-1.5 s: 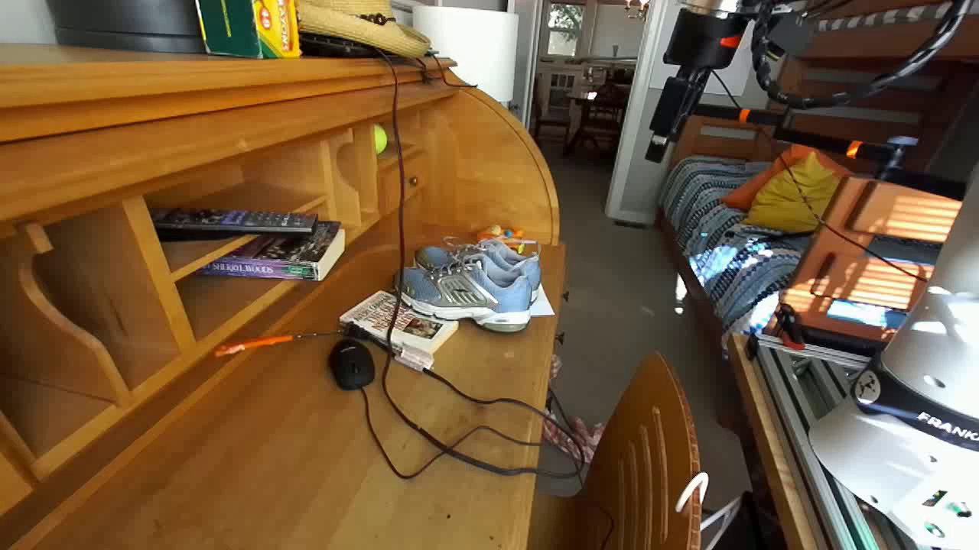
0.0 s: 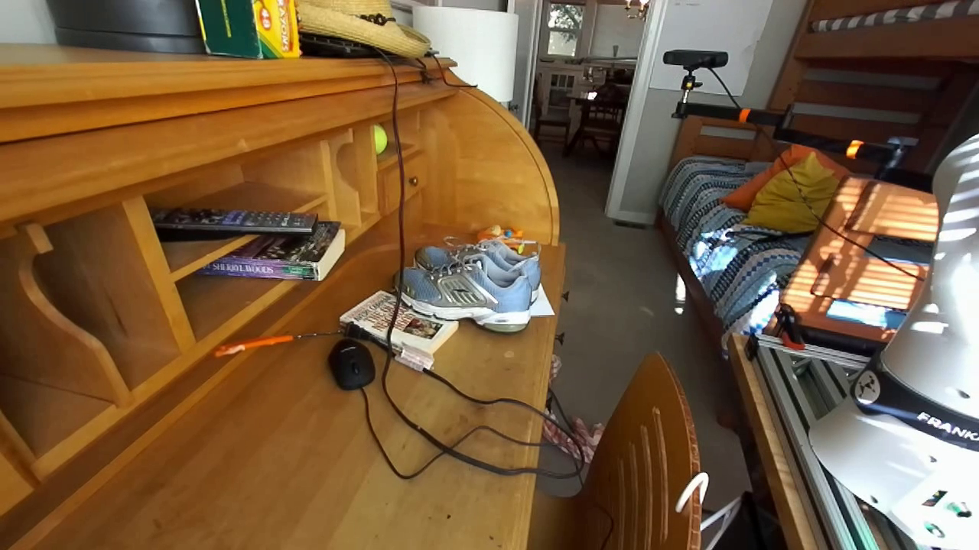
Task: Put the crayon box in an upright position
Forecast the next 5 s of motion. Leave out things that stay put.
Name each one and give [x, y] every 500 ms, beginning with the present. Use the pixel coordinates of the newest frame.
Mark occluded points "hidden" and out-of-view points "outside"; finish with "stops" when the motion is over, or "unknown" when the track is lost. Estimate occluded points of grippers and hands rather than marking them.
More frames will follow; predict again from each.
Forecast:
green and yellow crayon box: [248, 20] [248, 20] [248, 20] [248, 20] [248, 20] [248, 20] [248, 20] [245, 20] [238, 20] [252, 19] [277, 17]

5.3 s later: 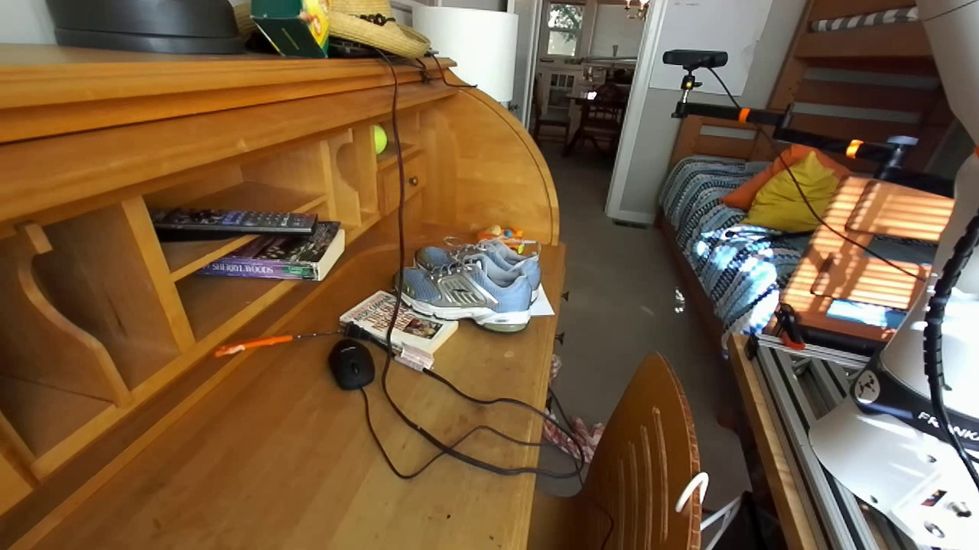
green and yellow crayon box: [288, 17] [285, 17] [282, 15] [276, 15] [264, 14] [258, 14] [257, 14] [257, 14] [256, 16] [270, 19] [291, 21]

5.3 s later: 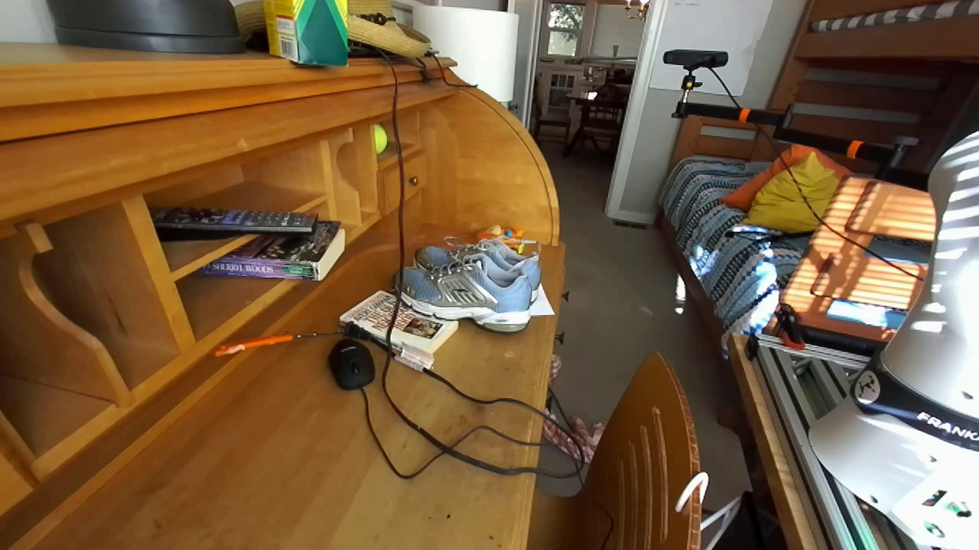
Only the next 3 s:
green and yellow crayon box: [304, 23] [310, 23] [306, 18] [286, 18] [275, 20] stops

